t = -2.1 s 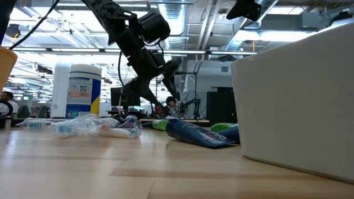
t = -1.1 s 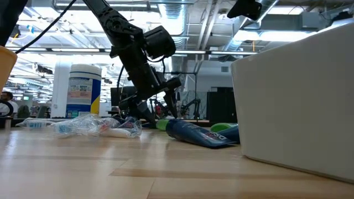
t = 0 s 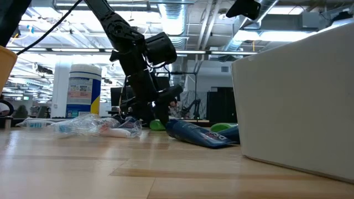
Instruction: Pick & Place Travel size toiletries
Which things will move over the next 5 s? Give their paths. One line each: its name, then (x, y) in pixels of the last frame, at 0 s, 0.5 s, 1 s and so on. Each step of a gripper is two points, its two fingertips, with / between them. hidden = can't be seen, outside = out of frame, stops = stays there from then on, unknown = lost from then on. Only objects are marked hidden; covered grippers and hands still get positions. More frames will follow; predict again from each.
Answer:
green travel bottle: (163, 125) (169, 80) (64, 11) hidden hidden hidden hidden hidden hidden hidden hidden
robot's left gripper: (157, 131)/(166, 129) (159, 87)/(165, 80) (54, 23)/(47, 2) outside outside outside outside outside outside outside outside

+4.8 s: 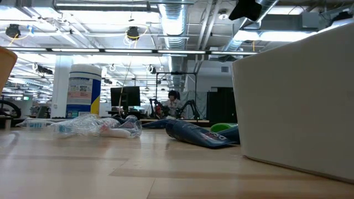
robot's left gripper: outside outside (31, 39)/outside (97, 23)/(63, 19) (118, 37)/(121, 26) (118, 40)/(123, 29) (118, 40)/(123, 29) (119, 40)/(123, 30) (118, 33)/(123, 21) (117, 30)/(123, 15) (117, 30)/(123, 15)
robot's right gripper: outside/(229, 18) outside/(229, 18) (232, 2)/(231, 22) (254, 64)/(266, 69) (271, 109)/(286, 111) (273, 122)/(290, 123) (275, 137)/(290, 136) (279, 136)/(281, 136) (256, 97)/(258, 98) (266, 117)/(275, 114) (266, 132)/(278, 128)

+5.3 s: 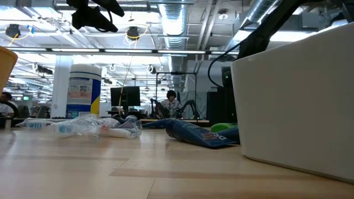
green travel bottle: hidden hidden (225, 71) (205, 49) (188, 30) (187, 28) (183, 25) (163, 12) hidden hidden hidden
robot's left gripper: (117, 30)/(123, 16) (117, 31)/(123, 16) (139, 31)/(142, 9) (167, 31)/(167, 9) (186, 33)/(186, 12) (192, 27)/(192, 9) (193, 25)/(192, 10) (189, 14)/outside outside outside outside
robot's right gripper: (266, 132)/(277, 130) (263, 129)/(268, 129) (218, 72)/(224, 77) (184, 34)/(189, 45) (180, 25)/(184, 37) (179, 22)/(183, 35) (178, 21)/(183, 34) (183, 1)/(186, 27) outside/(214, 20) outside/(215, 21) outside/(216, 22)

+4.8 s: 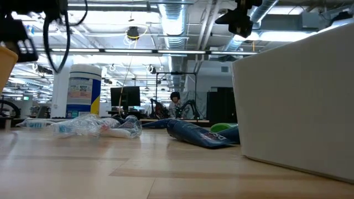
orange plastic container: (6, 68) (6, 68) (6, 68) (6, 68) (6, 70) (7, 72) (8, 74) stops
robot's right gripper: outside/(215, 22) outside/(221, 27) (221, 8)/(218, 32) (217, 17)/(216, 38) (218, 16)/(216, 37) (218, 16)/(216, 37) (218, 16)/(216, 37) (221, 39)/(213, 51) (242, 114)/(223, 114) (247, 137)/(228, 134) (238, 113)/(241, 115)

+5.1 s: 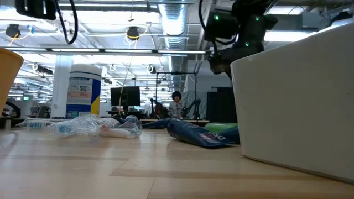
green travel bottle: (224, 129) (224, 129) (224, 129) (226, 129) (204, 105) (156, 39) hidden hidden hidden hidden hidden
robot's right gripper: (235, 110)/(241, 113) (211, 116)/(226, 120) (209, 136)/(226, 136) (217, 142)/(229, 140) (194, 117)/(205, 120) (132, 28)/(142, 40) outside outside outside outside outside

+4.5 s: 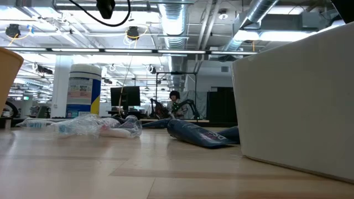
robot's right gripper: outside outside outside outside outside outside outside outside (207, 35)/(216, 44) (213, 73)/(222, 81) (207, 107)/(219, 113)

